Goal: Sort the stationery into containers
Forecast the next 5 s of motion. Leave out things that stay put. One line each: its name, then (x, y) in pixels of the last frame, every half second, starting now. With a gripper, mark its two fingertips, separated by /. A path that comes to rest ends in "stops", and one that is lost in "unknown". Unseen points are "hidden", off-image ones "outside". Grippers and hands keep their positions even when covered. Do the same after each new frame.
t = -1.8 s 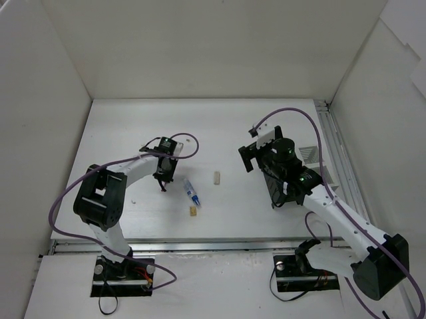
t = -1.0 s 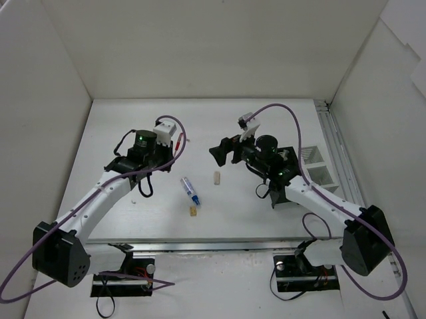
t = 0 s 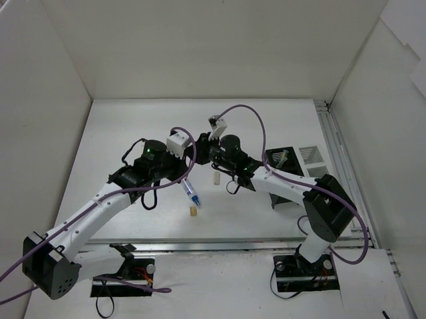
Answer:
red pen: hidden (265, 144) (290, 170) hidden hidden hidden hidden (295, 179) stops
clear bottle with blue cap: (190, 191) (190, 191) (190, 191) (190, 191) (190, 191) (190, 191) (192, 191) (191, 189) (196, 169) (196, 161) (196, 157)
robot's left gripper: (189, 169)/(189, 169) (171, 160)/(191, 172) (166, 161)/(187, 171) (169, 165)/(190, 174) (168, 166)/(188, 173) (171, 185)/(191, 183) (185, 184)/(199, 182) (191, 182)/(195, 181) (194, 160)/(198, 159) (191, 153)/(195, 150) (195, 154)/(199, 151)
robot's right gripper: (184, 150)/(185, 150) (242, 130)/(243, 130) (298, 152)/(299, 152) (288, 160)/(300, 162) (268, 148)/(293, 147) (249, 155)/(273, 149) (257, 157)/(282, 152) (238, 172)/(259, 158) (212, 184)/(229, 167) (195, 183)/(209, 165) (194, 161)/(199, 157)

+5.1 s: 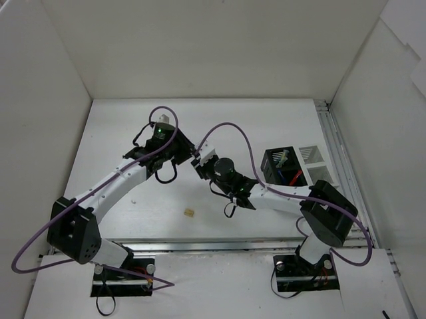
clear bottle with blue cap: (196, 157) (211, 152) hidden (313, 154) (311, 157) (309, 156) stops
robot's left gripper: (195, 154)/(199, 150) (176, 149)/(194, 139) (145, 152)/(166, 143) (142, 170)/(164, 164) (145, 179)/(167, 174) (149, 180)/(171, 176) (159, 183)/(181, 183) (152, 177)/(175, 177) stops
robot's right gripper: (195, 160)/(200, 156) (221, 150)/(225, 145) (286, 142)/(289, 135) (311, 151)/(313, 145) (318, 155)/(319, 150) (315, 159)/(319, 143) (292, 134)/(307, 112) (217, 155)/(239, 146) (206, 182)/(223, 177) (215, 177)/(220, 176) (225, 174)/(227, 173)

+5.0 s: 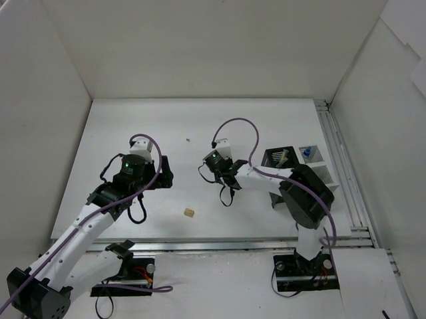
small yellow eraser: (189, 213) (189, 213) (189, 213) (189, 213) hidden hidden hidden (210, 203) (212, 200) (212, 199) hidden
robot's left gripper: (150, 175)/(173, 175) (165, 186)/(186, 190) (171, 189)/(191, 194) (174, 192)/(194, 198) (181, 209)/(199, 217) (189, 210)/(194, 212) (189, 211)/(194, 213) (207, 184)/(213, 190) (203, 176)/(215, 194) (168, 184)/(189, 191) (162, 185)/(183, 189)
robot's right gripper: (223, 175)/(225, 175) (318, 153)/(321, 154) (321, 171)/(324, 172) (321, 167)/(332, 174) (307, 162)/(330, 173) (308, 162)/(332, 173) (306, 161)/(330, 171) (257, 163)/(276, 161) (222, 179)/(240, 173) (205, 200)/(218, 190) (218, 193)/(221, 191)

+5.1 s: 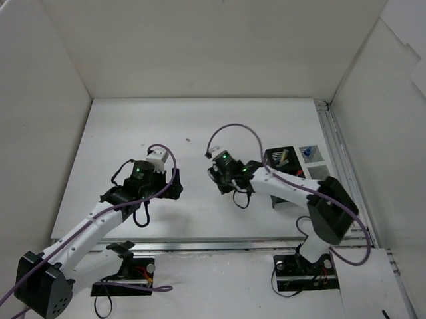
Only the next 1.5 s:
robot's left gripper: (162, 185)/(183, 188) (164, 184)/(184, 186) (165, 180)/(185, 183) (146, 168)/(169, 169)
robot's right gripper: (222, 188)/(224, 187) (317, 154)/(320, 155) (309, 168)/(332, 179) (327, 156)/(352, 171)

